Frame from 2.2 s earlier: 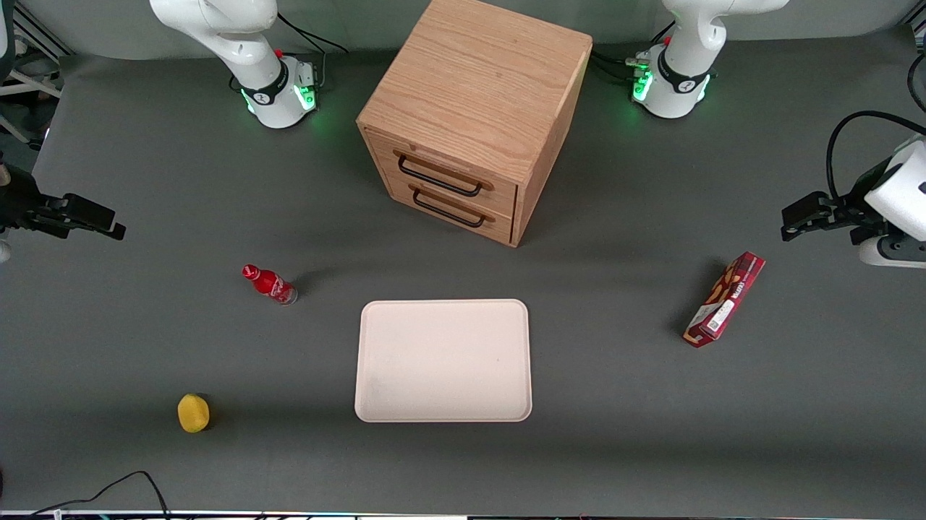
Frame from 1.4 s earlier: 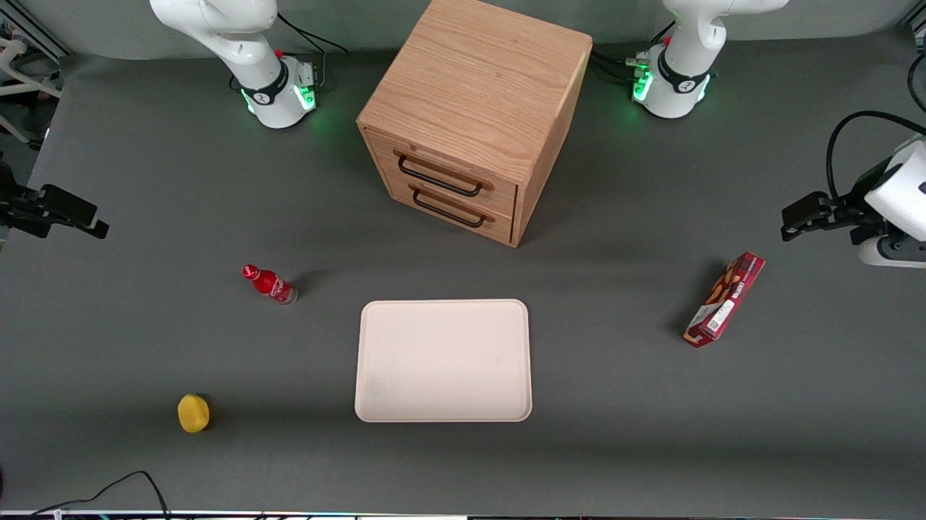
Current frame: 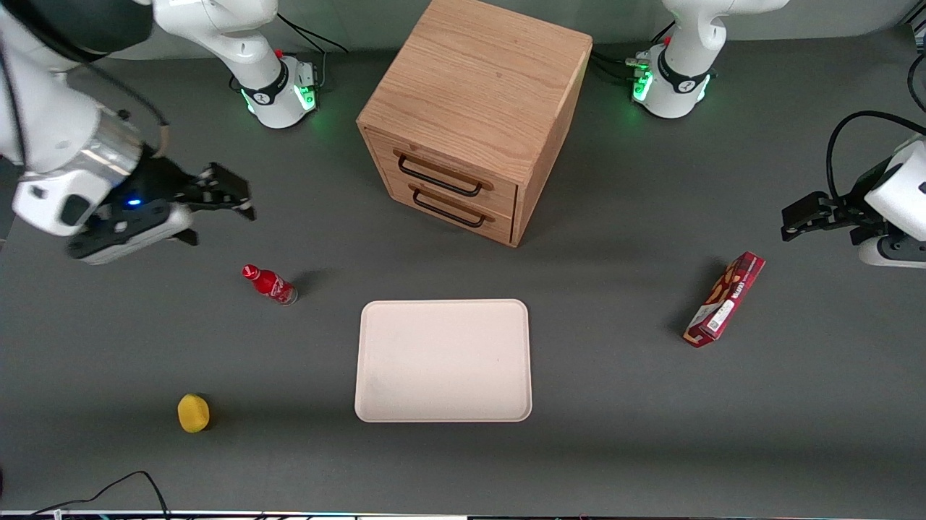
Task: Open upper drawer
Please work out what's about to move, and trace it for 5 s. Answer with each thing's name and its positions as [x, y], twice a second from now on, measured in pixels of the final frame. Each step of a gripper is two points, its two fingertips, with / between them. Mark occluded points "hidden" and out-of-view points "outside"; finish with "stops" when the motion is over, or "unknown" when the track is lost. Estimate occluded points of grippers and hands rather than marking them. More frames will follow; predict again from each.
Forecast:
upper wooden drawer with black handle: [464, 127] [464, 127] [464, 127] [464, 127] [464, 127] [464, 127] [464, 127] [464, 127] [464, 128] [458, 139] [449, 156]
gripper: [199, 240]/[252, 216] [263, 227]/[312, 196] [312, 236]/[357, 203] [361, 227]/[399, 190] [400, 212]/[431, 174] [403, 209]/[432, 172] [409, 205]/[435, 168] [413, 215]/[439, 178] [417, 219]/[443, 183] [410, 234]/[436, 198] [398, 251]/[425, 215]

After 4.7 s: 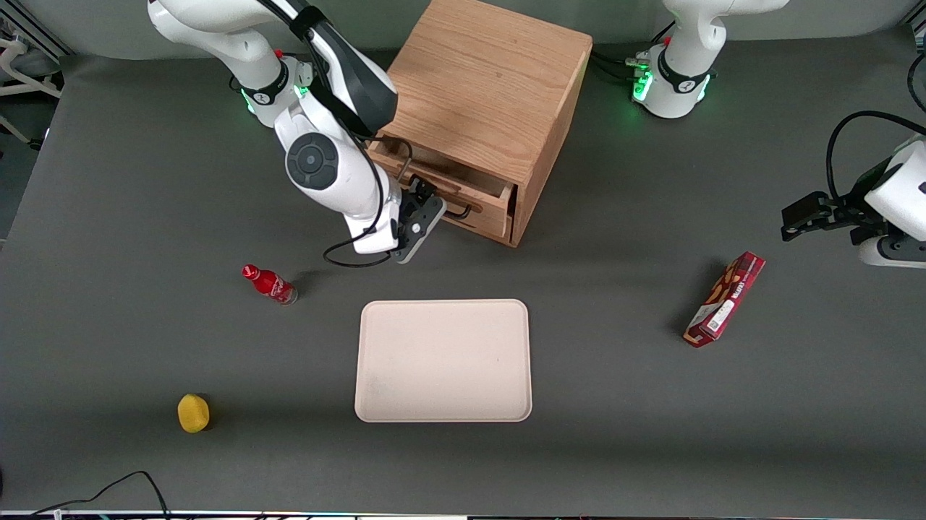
upper wooden drawer with black handle: [454, 147] [447, 161] [439, 176] [432, 190] [427, 201] [422, 210] [415, 222] [412, 229] stops
gripper: [405, 241]/[431, 205] [397, 257]/[425, 220] [390, 278]/[419, 242] [379, 290]/[409, 254] [369, 305]/[399, 270] [362, 318]/[393, 283] [353, 332]/[385, 296] [344, 340]/[376, 304] [333, 338]/[365, 301] [301, 331]/[336, 291] [171, 281]/[216, 244]

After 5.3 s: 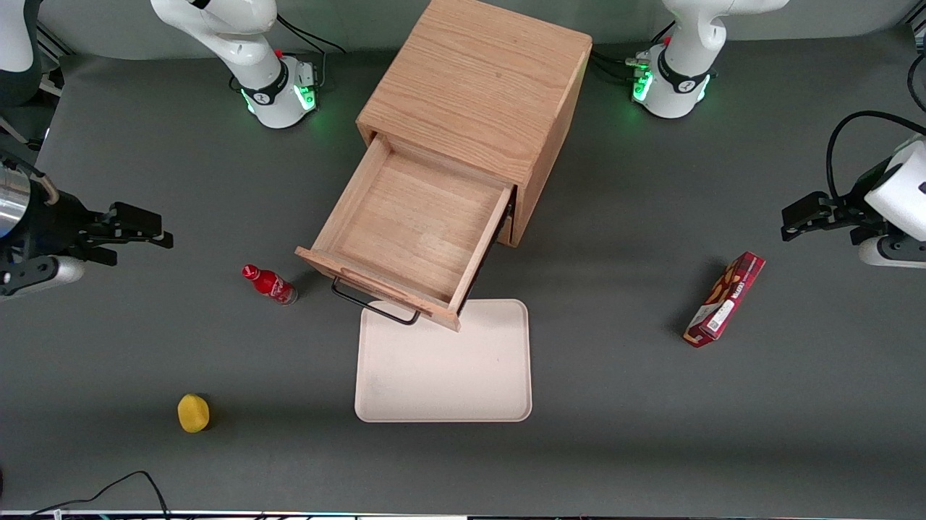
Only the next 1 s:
gripper: [120, 260]/[171, 243] [82, 251]/[133, 247] [83, 236]/[136, 235]

